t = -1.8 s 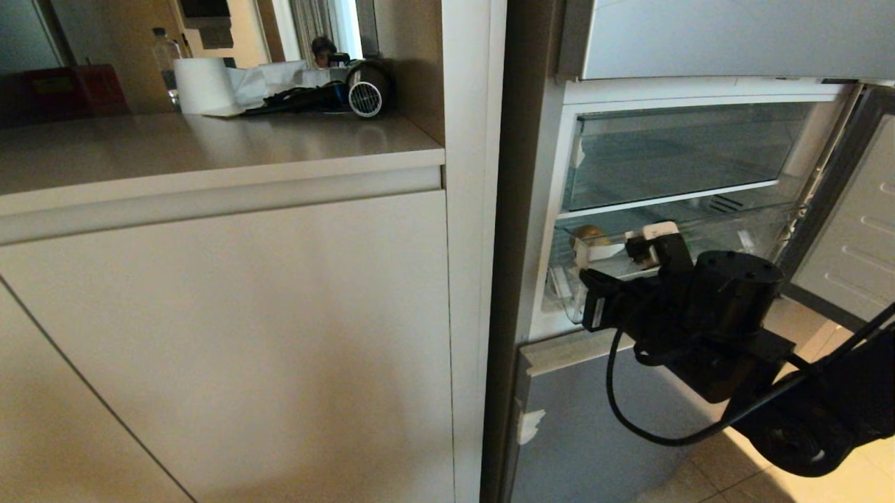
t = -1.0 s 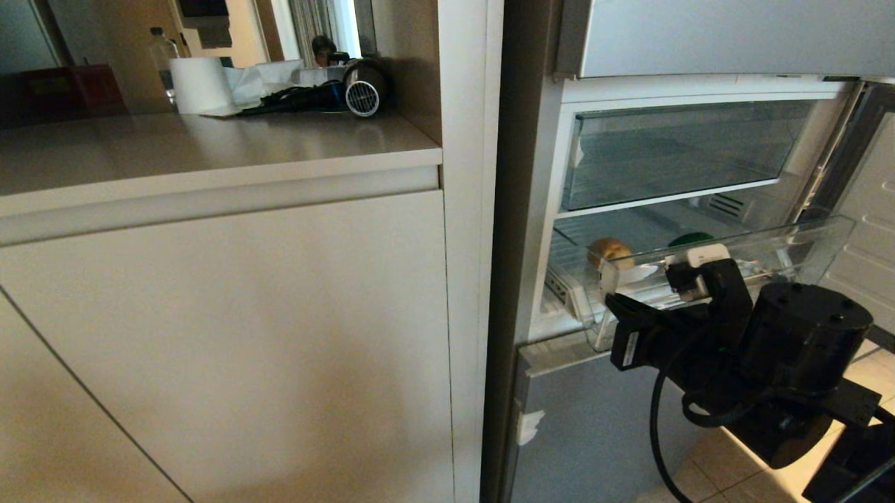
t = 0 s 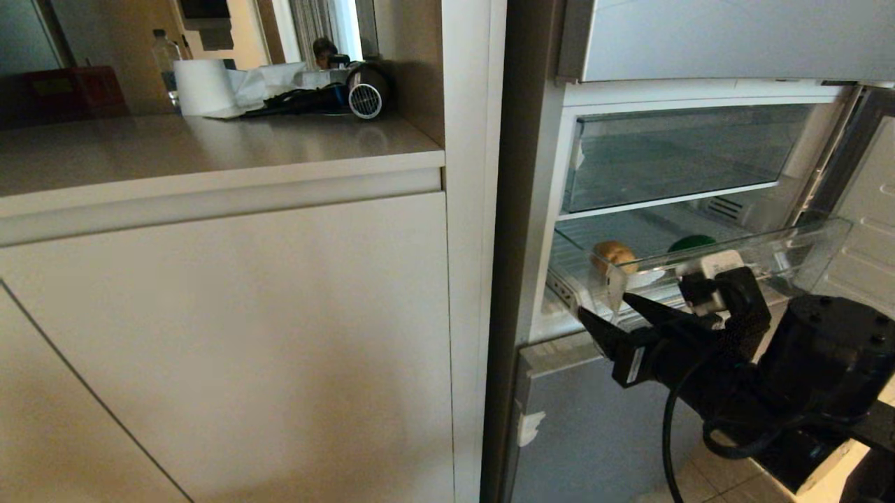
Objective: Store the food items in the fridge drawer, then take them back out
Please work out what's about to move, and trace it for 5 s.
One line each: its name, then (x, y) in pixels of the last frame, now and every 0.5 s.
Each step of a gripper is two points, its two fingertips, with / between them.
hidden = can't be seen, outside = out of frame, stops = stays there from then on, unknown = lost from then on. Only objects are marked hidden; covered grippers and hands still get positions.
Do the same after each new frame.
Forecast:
clear plastic fridge drawer: (681, 267) (680, 267) (680, 267) (680, 268) (680, 268) (680, 268) (680, 268) (672, 288) (661, 314) (655, 330) (652, 337)
green bell pepper: (694, 257) (694, 258) (693, 258) (693, 258) (692, 258) (692, 258) (692, 258) (684, 279) (673, 307) (666, 323) (662, 330)
brown potato: (614, 258) (613, 258) (613, 259) (613, 259) (613, 260) (613, 260) (613, 260) (606, 280) (598, 307) (594, 323) (592, 330)
robot's right gripper: (584, 306)/(628, 293) (600, 342)/(663, 320) (686, 344)/(724, 331) outside outside outside outside stops

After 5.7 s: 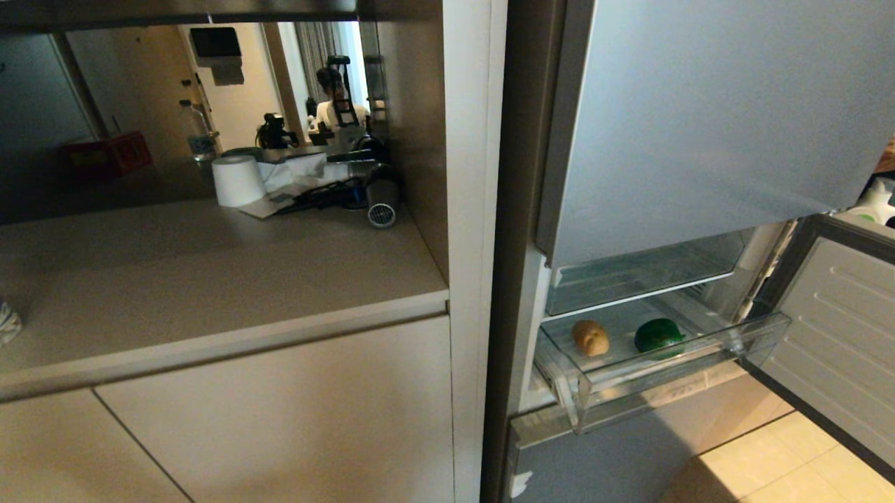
clear plastic fridge drawer: (649, 344) (649, 344) (650, 344) (650, 344) (650, 344) (650, 344) (652, 346) (663, 360) (686, 386) (702, 404) (703, 405)
green bell pepper: (659, 338) (659, 338) (659, 338) (659, 338) (659, 338) (659, 338) (661, 340) (676, 351) (702, 374) (720, 390) (721, 391)
brown potato: (590, 338) (590, 338) (590, 338) (590, 338) (590, 338) (590, 338) (592, 339) (603, 350) (624, 373) (639, 388) (639, 388)
robot's right gripper: outside outside (800, 407)/(801, 407) (710, 380)/(711, 380) (667, 351)/(668, 350) (646, 335)/(647, 335) (647, 336)/(648, 336) (651, 354)/(652, 354) (680, 382)/(681, 382) (691, 378)/(693, 378) (713, 369)/(715, 369)

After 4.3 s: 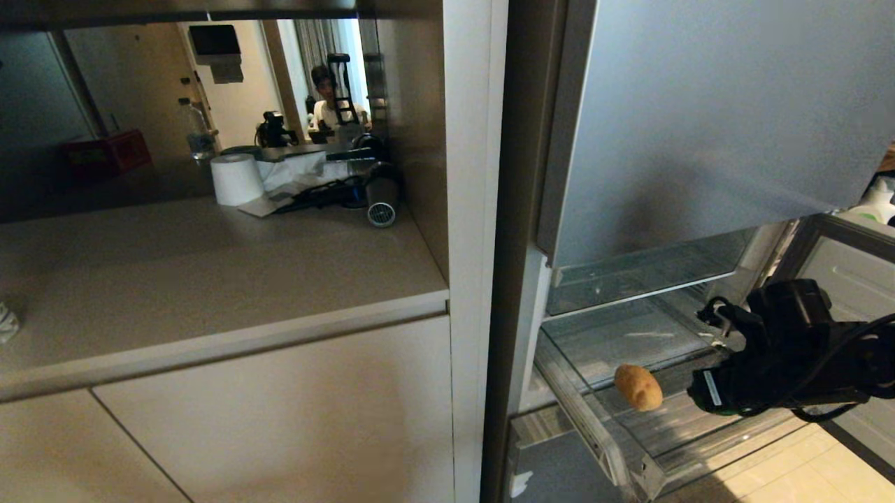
green bell pepper: (720, 390) (721, 390) (722, 391) (722, 391) (722, 391) (722, 391) (722, 391) (723, 389) (726, 383) (724, 370) (710, 360)
robot's right gripper: (689, 387)/(691, 387) (702, 377)/(704, 377) (710, 359)/(725, 359) (697, 351)/(740, 351) (691, 362)/(742, 364) (685, 373)/(740, 376) (682, 381)/(738, 384) (683, 384)/(733, 387) (687, 386)/(731, 388) (690, 364)/(735, 365) (670, 351)/(715, 346)

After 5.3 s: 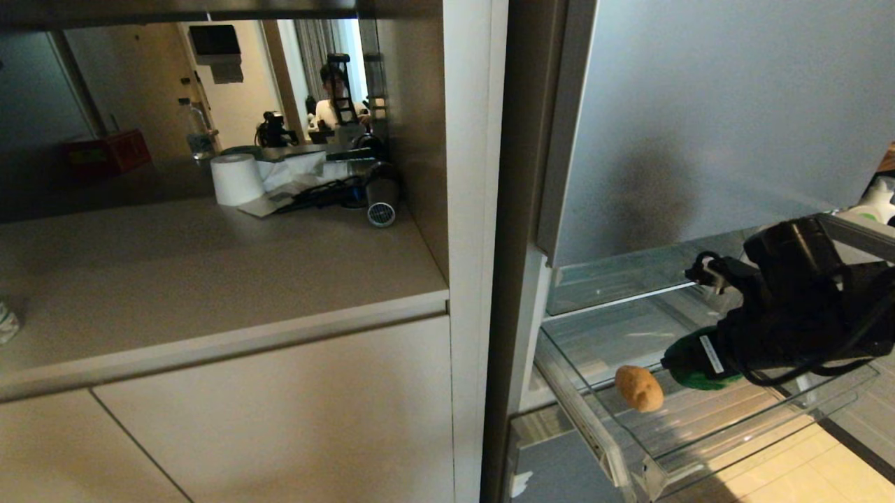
green bell pepper: (699, 359) (643, 373) (521, 310) (425, 263) (377, 260) (366, 271) (371, 270) (375, 270) hidden hidden (376, 270)
robot's right gripper: (663, 357)/(710, 344) (606, 382)/(648, 348) (475, 327)/(519, 291) (377, 248)/(427, 223) (338, 254)/(387, 230) (335, 263)/(383, 239) (335, 267)/(389, 239) (332, 264)/(392, 234) (319, 249)/(387, 217) (298, 237)/(375, 204) (317, 279)/(395, 235)

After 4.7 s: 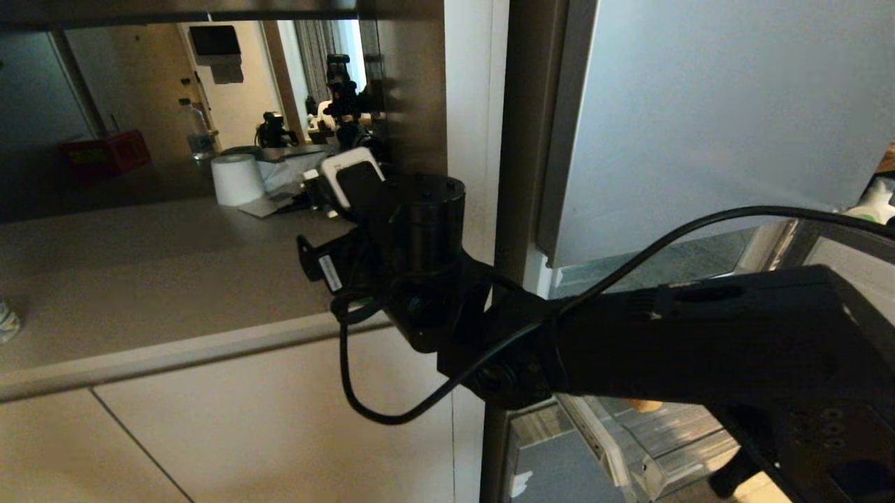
robot's right gripper: (301, 235)/(380, 201) (367, 342)/(434, 291) (552, 397)/(559, 392) (656, 374)/(657, 374) (707, 349)/(708, 349) (694, 344)/(709, 344) (658, 355)/(697, 354) (641, 363)/(687, 360) (623, 365)/(670, 361) (616, 372)/(662, 368) (608, 376)/(654, 371)

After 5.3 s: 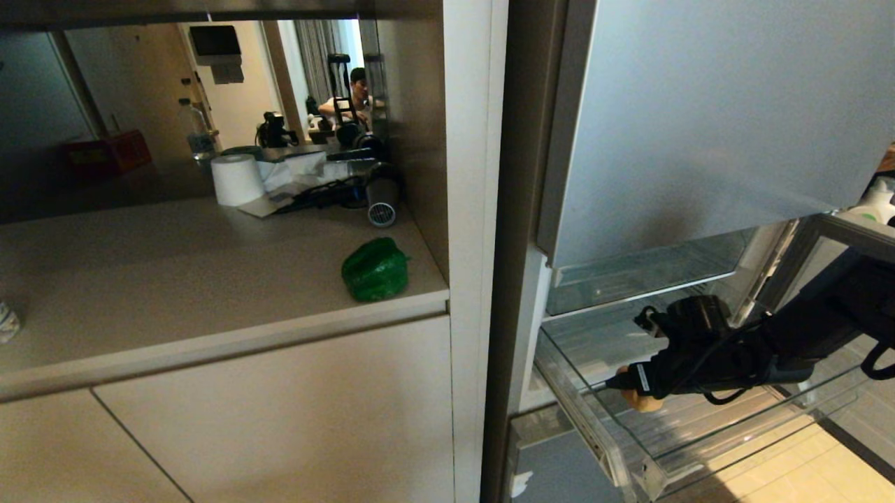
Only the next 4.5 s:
clear plastic fridge drawer: (703, 405) (703, 405) (703, 405) (703, 405) (703, 405) (703, 405) (703, 405) (752, 424) (807, 446) (824, 454)
green bell pepper: (376, 270) (376, 270) (376, 270) (376, 270) (376, 270) (376, 270) (376, 270) (431, 267) (502, 264) (530, 264)
brown potato: (639, 388) (636, 389) (639, 384) (658, 370) (701, 365) (749, 395) (775, 425) (773, 443) (744, 465) (720, 474)
robot's right gripper: (607, 379)/(653, 375) (615, 383)/(646, 380) (619, 380)/(645, 378) (638, 361)/(667, 359) (680, 346)/(713, 342) (729, 401)/(760, 381) (759, 423)/(784, 392) (757, 443)/(779, 407) outside/(750, 448) (649, 424)/(652, 374)

